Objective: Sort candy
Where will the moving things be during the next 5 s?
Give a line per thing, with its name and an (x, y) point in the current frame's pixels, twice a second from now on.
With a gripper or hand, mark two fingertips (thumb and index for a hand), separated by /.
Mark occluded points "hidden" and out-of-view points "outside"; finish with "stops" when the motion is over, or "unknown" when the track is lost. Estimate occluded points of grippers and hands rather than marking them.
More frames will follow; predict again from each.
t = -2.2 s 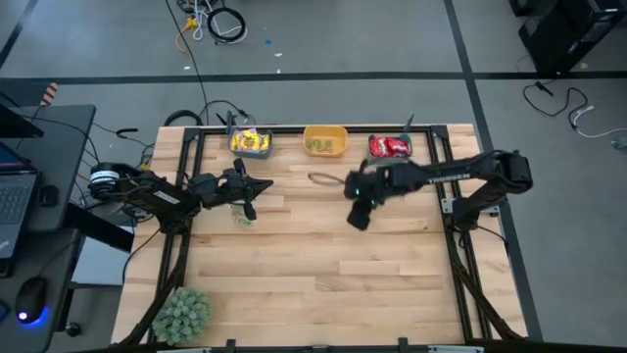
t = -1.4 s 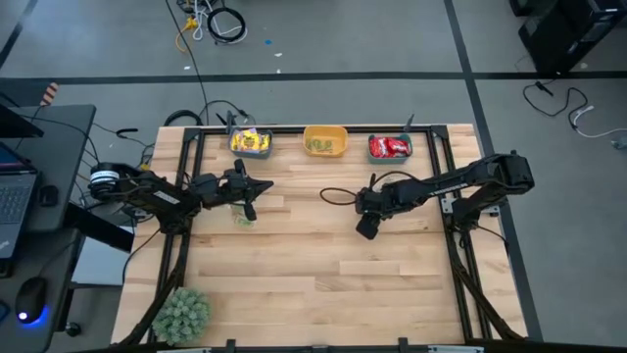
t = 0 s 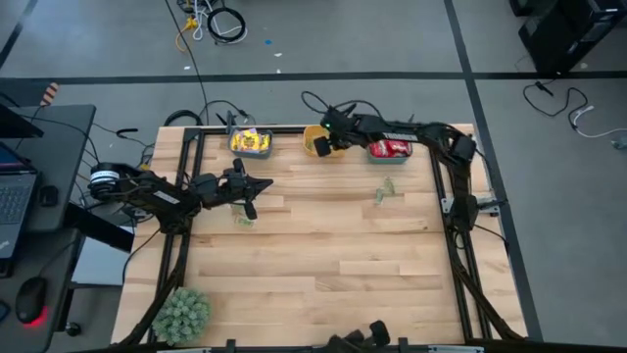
green wrapped candy: (379, 196) (379, 196) (379, 196) hidden hidden hidden hidden hidden (336, 146) hidden hidden
robot's right gripper: (334, 143)/(334, 143) (333, 144)/(339, 141) (347, 164)/(348, 163) (372, 192)/(374, 190) (374, 196)/(381, 193) (370, 190)/(370, 190) (327, 148)/(327, 148) (318, 145)/(318, 144) (314, 144)/(320, 142) (331, 145)/(332, 145) (356, 169)/(356, 169)

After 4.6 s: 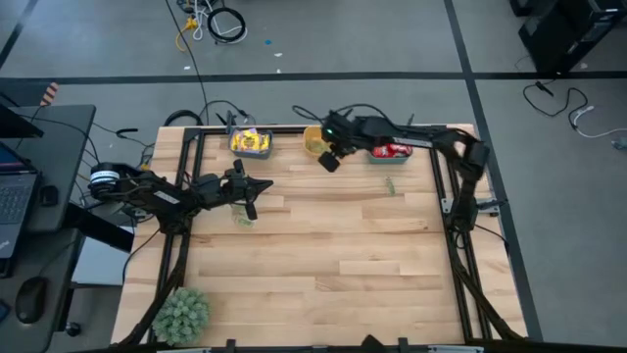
green wrapped candy: (389, 185) hidden hidden hidden hidden hidden hidden hidden hidden (322, 146) (322, 146)
robot's left gripper: (274, 182)/(274, 182) (274, 182)/(274, 182) (274, 182)/(274, 182) (274, 182)/(274, 182) (274, 182)/(274, 182) (274, 182)/(274, 182) (274, 182)/(274, 182) (274, 182)/(274, 182) (278, 192)/(278, 192) (291, 210)/(291, 210) (252, 224)/(252, 224)
robot's right gripper: (334, 149)/(334, 149) (366, 175)/(366, 175) (386, 182)/(392, 179) (387, 191)/(395, 187) (376, 187)/(377, 187) (339, 154)/(339, 154) (328, 141)/(328, 140) (326, 144)/(329, 143) (328, 146)/(332, 140) (324, 159)/(324, 159) (324, 170)/(324, 169)

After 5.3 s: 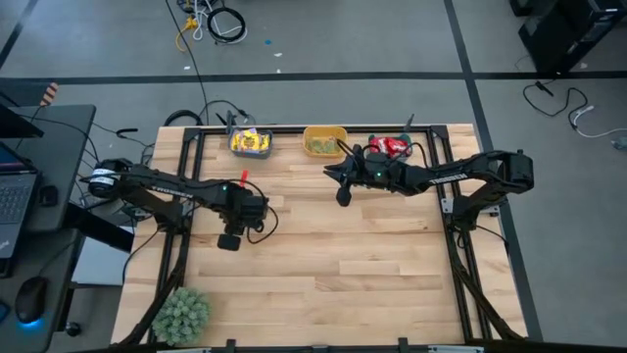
robot's left gripper: (243, 224)/(241, 229) (246, 218)/(244, 227) (247, 220)/(246, 229) (252, 220)/(252, 220) (290, 172)/(290, 172) (318, 141)/(318, 141) (319, 136)/(319, 136) (318, 135)/(319, 139) (317, 132)/(318, 138) (314, 131)/(316, 142) (316, 143)/(316, 143)

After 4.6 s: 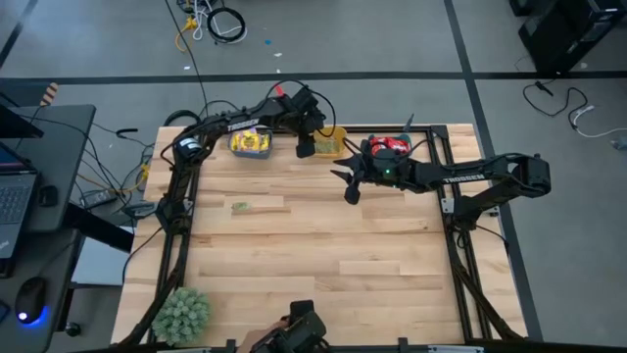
robot's left gripper: (313, 132)/(315, 142) (319, 144)/(319, 144) (338, 149)/(338, 149) (345, 154)/(345, 154) (313, 169)/(313, 169) (264, 194)/(264, 194) (245, 207)/(246, 209) (249, 201)/(250, 209) (247, 202)/(248, 211) (246, 204)/(246, 213) (274, 175)/(274, 175)
robot's right gripper: (331, 171)/(333, 163) (335, 168)/(336, 168) (340, 170)/(340, 170) (343, 173)/(343, 173) (349, 178)/(349, 178) stops

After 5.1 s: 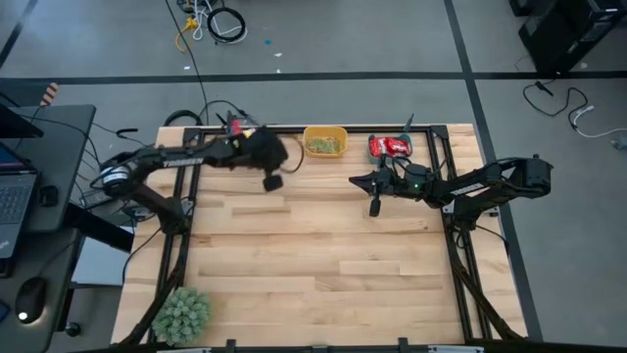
teal bin of red candies: (390, 148) (390, 148) (390, 148) (390, 148) (390, 148) (390, 148) (390, 148) (388, 147) (378, 143) (368, 139) (366, 138)
operator's left hand: outside (296, 351)/(292, 345) (309, 345)/(309, 329) outside outside outside outside outside outside outside outside
robot's left gripper: (281, 164)/(281, 164) (319, 146)/(319, 146) (332, 142)/(332, 143) (330, 134)/(331, 141) (340, 124)/(341, 124) (331, 127)/(331, 127) (293, 149)/(293, 149) (280, 168)/(280, 168) (278, 168)/(278, 168) (263, 152)/(263, 152) (266, 148)/(266, 148)
robot's right gripper: (349, 180)/(349, 180) (349, 179)/(349, 179) (349, 178)/(349, 178) (349, 178)/(349, 178) (354, 161)/(354, 161) (355, 158)/(355, 158) (402, 159)/(402, 159) (415, 158)/(415, 158) (395, 154)/(395, 154) (383, 151)/(383, 151) (380, 144)/(380, 144)

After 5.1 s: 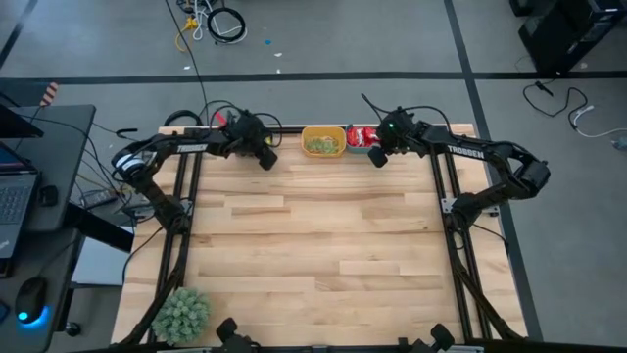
gray bin of yellow candies: (251, 143) (255, 144) (257, 145) (258, 145) (260, 145) (264, 145) (272, 144) stops
robot's left gripper: (268, 148)/(268, 148) (279, 142)/(279, 142) (284, 134)/(284, 134) (234, 140)/(234, 140) (232, 147)/(232, 147) (241, 143)/(241, 143) (250, 145)/(250, 145) (255, 136)/(256, 136) (277, 151)/(277, 151) (283, 159)/(283, 159) (297, 158)/(297, 158)
robot's right gripper: (380, 144)/(380, 144) (380, 144)/(380, 144) (380, 145)/(380, 145) (380, 146)/(380, 146) (380, 146)/(380, 146) (380, 146)/(380, 146) (379, 147)/(379, 147) (377, 147)/(377, 147) (357, 159)/(357, 159) (350, 160)/(350, 160) (343, 165)/(343, 165)

